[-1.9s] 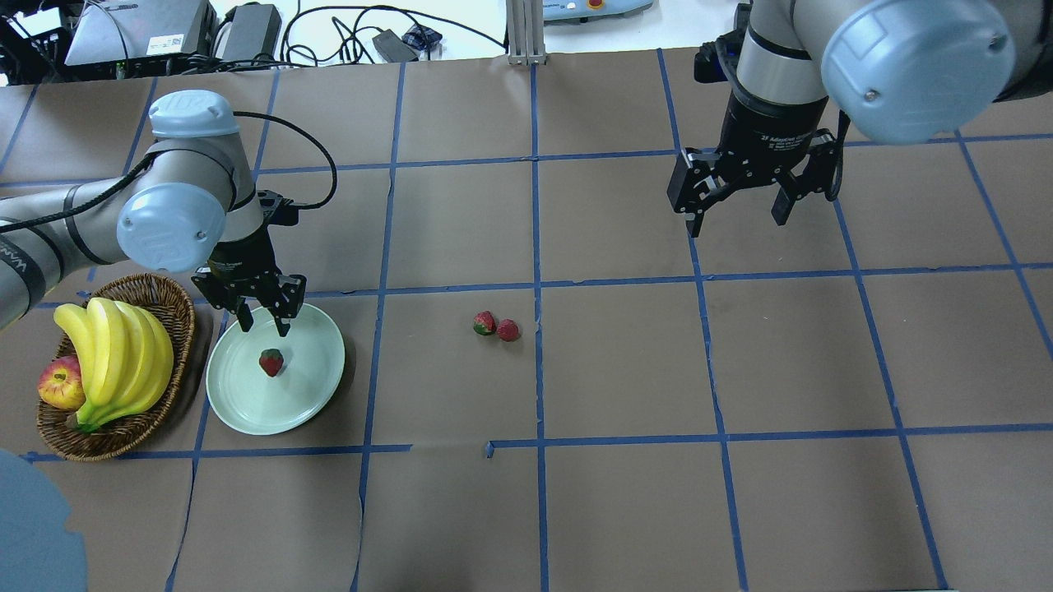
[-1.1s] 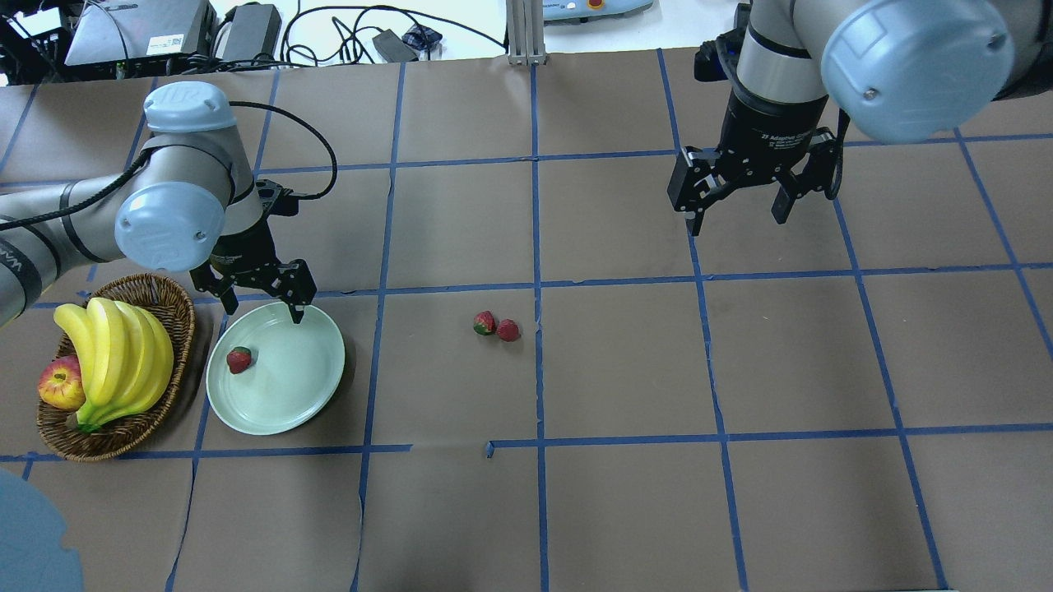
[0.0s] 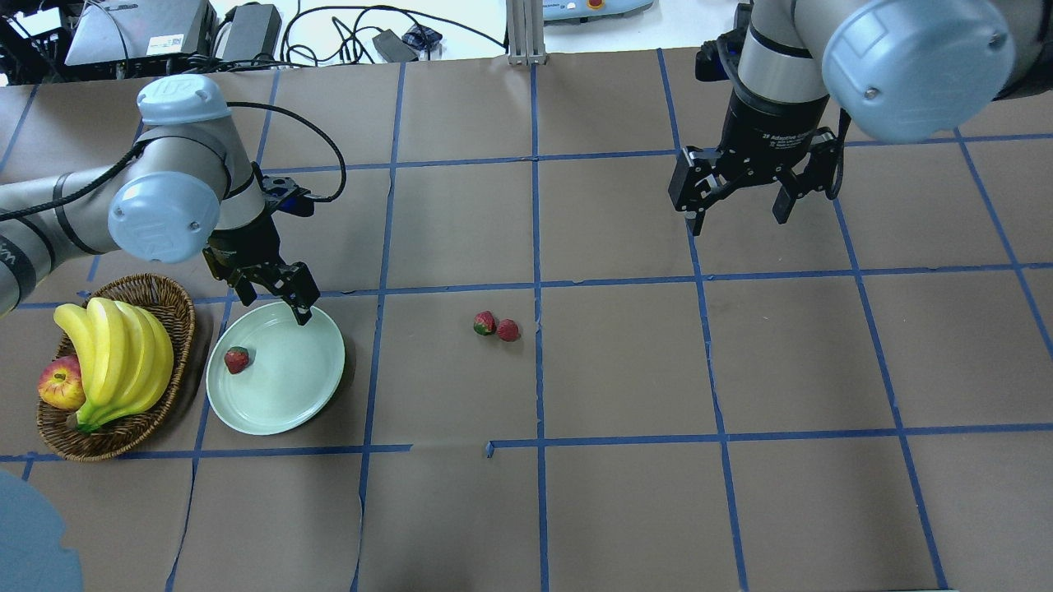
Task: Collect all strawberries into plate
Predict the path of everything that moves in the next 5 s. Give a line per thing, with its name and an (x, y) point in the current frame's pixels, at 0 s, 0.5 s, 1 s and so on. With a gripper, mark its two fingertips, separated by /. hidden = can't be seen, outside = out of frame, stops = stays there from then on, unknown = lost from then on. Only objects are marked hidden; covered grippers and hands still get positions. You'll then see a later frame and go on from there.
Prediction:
robot's left gripper: (253, 304)/(304, 320) (242, 282)/(300, 292) (266, 261)/(329, 265) (328, 267)/(391, 263) (384, 284)/(443, 278) (417, 295)/(473, 289) (442, 311)/(490, 307) (450, 319)/(498, 316) stops

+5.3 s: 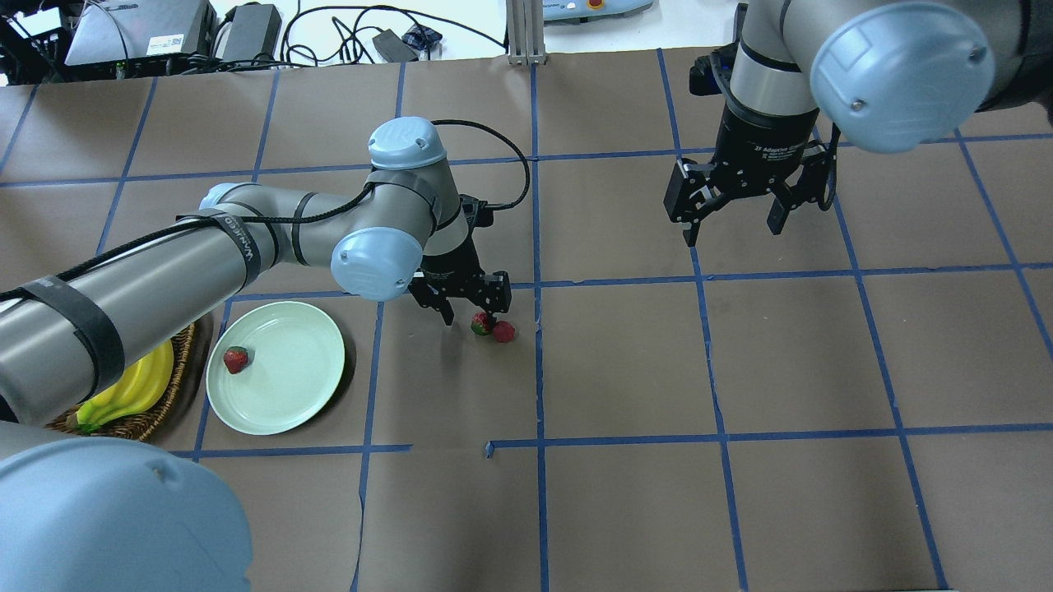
red strawberry: (482, 324) (477, 324) (470, 323) (443, 313) (365, 313) (248, 341) (235, 386) stops
robot's left gripper: (452, 321)/(492, 323) (452, 324)/(490, 327) (460, 327)/(482, 328) (440, 315)/(460, 317) (321, 316)/(342, 321) (242, 343)/(262, 350) (227, 329)/(271, 344) (307, 305)/(366, 314) (403, 309)/(461, 308) (450, 317)/(505, 312) (471, 323)/(522, 318)

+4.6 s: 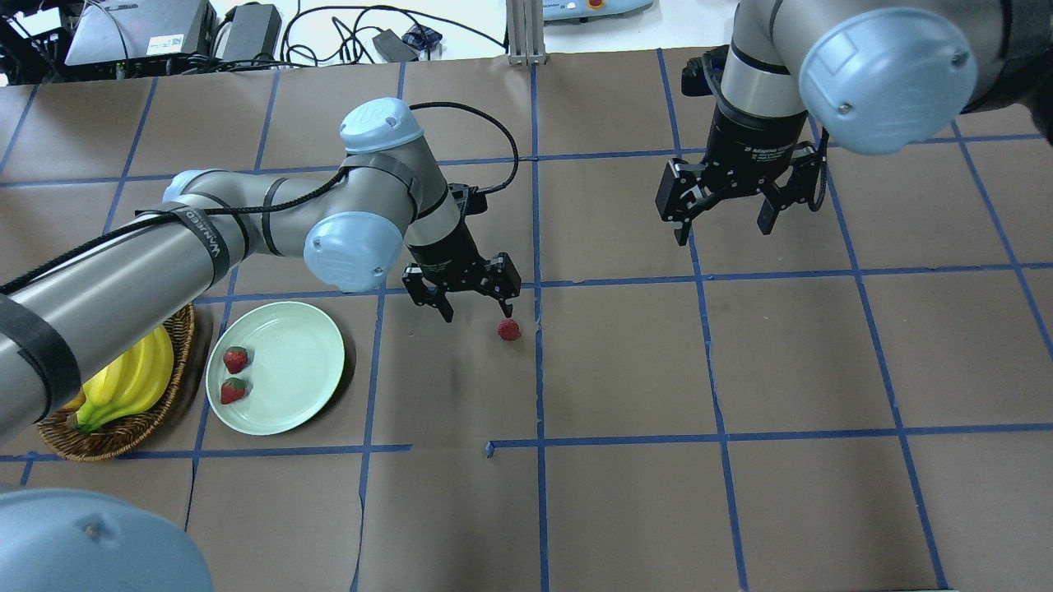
red strawberry: (508, 331) (508, 331) (508, 331) (507, 330) (503, 324) (481, 309) (398, 301) (311, 318) (297, 337) (309, 341) (316, 337)
robot's left gripper: (455, 318)/(509, 313) (473, 324)/(522, 319) (483, 332)/(527, 328) (494, 335)/(520, 332) (498, 334)/(517, 332) (480, 312)/(499, 312) (385, 301)/(404, 304) (297, 323)/(315, 328) (284, 348)/(305, 354) (263, 325)/(317, 341) (226, 270)/(290, 287)

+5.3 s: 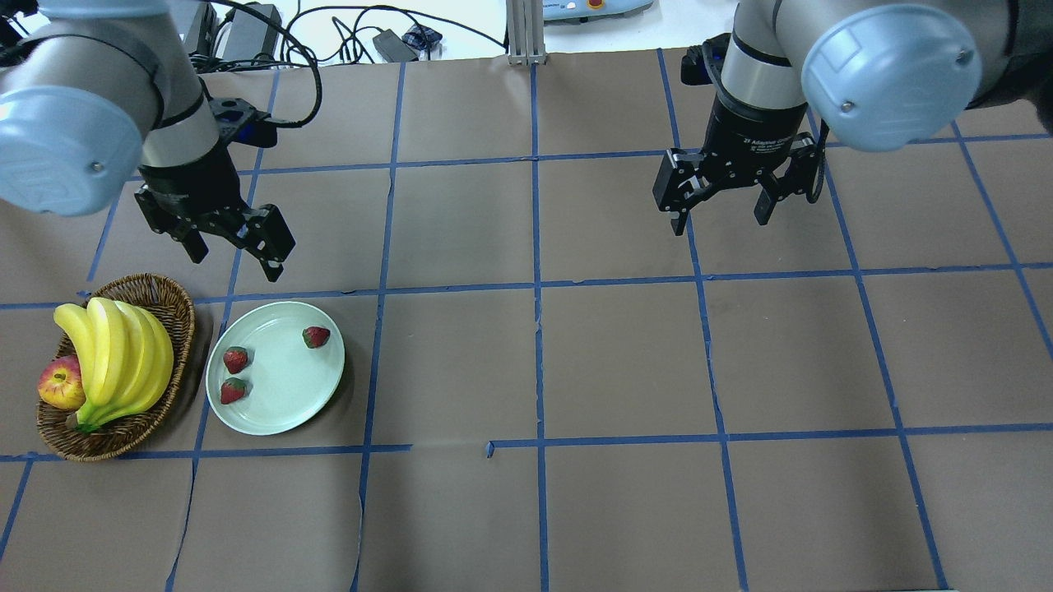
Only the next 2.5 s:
robot's left gripper: (197, 254)/(269, 268) (206, 229)/(286, 227) (257, 229)/(335, 226) (246, 223)/(328, 221) (243, 224)/(326, 221) (236, 220)/(320, 217)
robot's right gripper: (680, 225)/(757, 215) (688, 177)/(771, 167) (679, 177)/(763, 166) (678, 187)/(759, 176) stops

